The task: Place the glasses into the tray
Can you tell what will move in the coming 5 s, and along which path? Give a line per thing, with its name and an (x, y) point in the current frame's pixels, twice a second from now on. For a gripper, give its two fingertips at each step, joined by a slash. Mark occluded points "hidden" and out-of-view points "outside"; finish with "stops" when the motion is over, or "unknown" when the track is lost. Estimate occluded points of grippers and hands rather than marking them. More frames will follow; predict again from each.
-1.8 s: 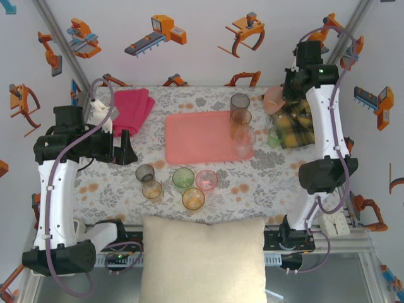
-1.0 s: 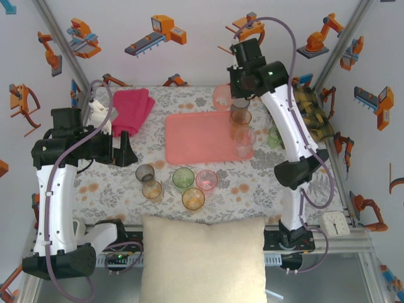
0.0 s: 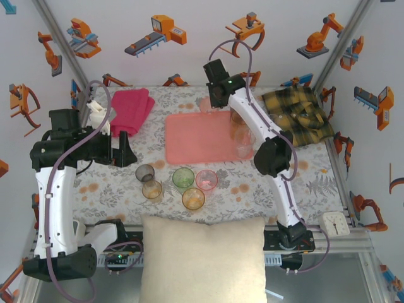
small pale pink glass: (209, 107) (211, 110) (213, 114) (214, 114) stops
robot's right gripper: (218, 96)/(218, 96) (221, 98)/(221, 98) (223, 102)/(223, 102) (224, 102)/(224, 102) (224, 102)/(224, 102) (223, 104)/(225, 104) (221, 104)/(227, 104) (221, 101)/(227, 101) (217, 99)/(223, 99) (224, 90)/(232, 90) (263, 108)/(271, 109)

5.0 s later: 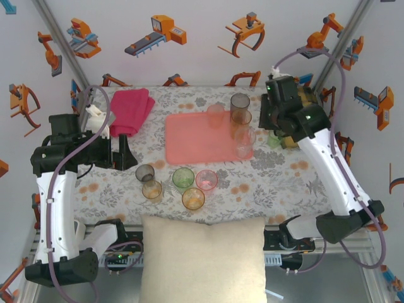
small green glass: (275, 137) (275, 137) (275, 137) (275, 137) (273, 138) (274, 138) (279, 126) (269, 119) (229, 118) (213, 127) (210, 132)
robot's right gripper: (264, 109)/(272, 109) (293, 125)/(300, 128) (285, 129)/(292, 132) (284, 130)/(291, 133) (287, 131)/(288, 131) (290, 129)/(290, 129) (299, 122)/(299, 122) (286, 106)/(286, 106) (235, 106)/(235, 106) (221, 113)/(221, 113) (218, 118)/(218, 118)

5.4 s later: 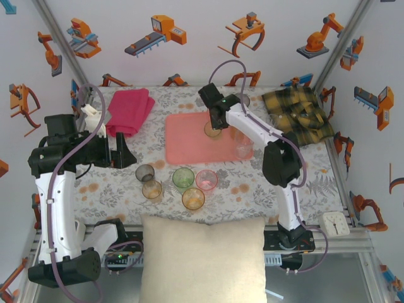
robot's right gripper: (222, 118)/(222, 118) (223, 118)/(223, 118) (224, 119)/(224, 119) (226, 120)/(226, 120) (224, 121)/(227, 121) (224, 122)/(229, 122) (224, 120)/(229, 120) (220, 116)/(226, 116) (215, 132)/(221, 131) (214, 162)/(221, 161) (209, 166)/(217, 165)

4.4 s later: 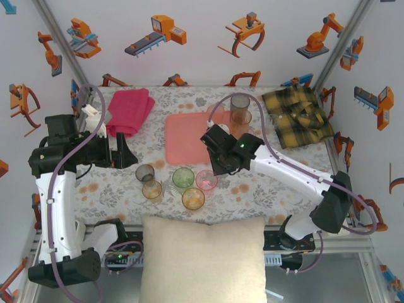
wide pink glass: (206, 181) (206, 181) (206, 181) (206, 181) (206, 180) (207, 177) (213, 163) (215, 155) (216, 149) stops
robot's right gripper: (214, 161)/(221, 159) (210, 166)/(217, 165) (210, 168)/(217, 167) (210, 169)/(218, 168) (215, 167)/(216, 167) (217, 165)/(217, 165) (225, 150)/(225, 150) (231, 135)/(231, 135) stops

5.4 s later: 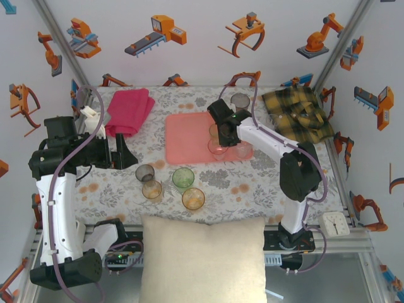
robot's left gripper: (116, 147)/(135, 148) (116, 147)/(135, 149) (115, 147)/(135, 149) (115, 147)/(135, 150) (115, 150)/(135, 154) (114, 154)/(135, 161) (114, 154)/(135, 160) (115, 147)/(135, 151) (110, 161)/(132, 165) (113, 161)/(134, 167) (113, 155)/(134, 159)
robot's right gripper: (226, 136)/(230, 135) (225, 131)/(230, 131) (224, 127)/(230, 127) (208, 122)/(215, 121) (203, 144)/(210, 143) (210, 153)/(217, 152) (217, 157)/(223, 156) (214, 150)/(221, 149) (208, 109)/(215, 109) (197, 139)/(204, 137) (190, 158)/(197, 155)

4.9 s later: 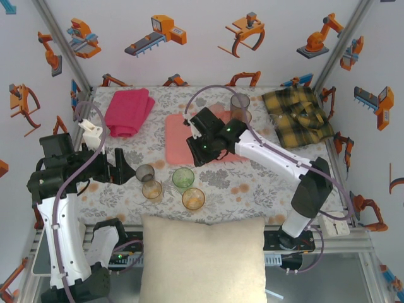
wide green glass: (183, 179) (183, 179) (183, 179) (183, 179) (186, 178) (185, 174) (185, 158) (188, 136) (191, 117) stops
robot's right gripper: (192, 154)/(199, 151) (187, 162)/(194, 158) (185, 163)/(193, 159) (187, 165)/(193, 162) (190, 165)/(193, 163) (191, 162)/(191, 162) (187, 151)/(187, 151) (185, 126)/(185, 126) (200, 102)/(200, 102) stops

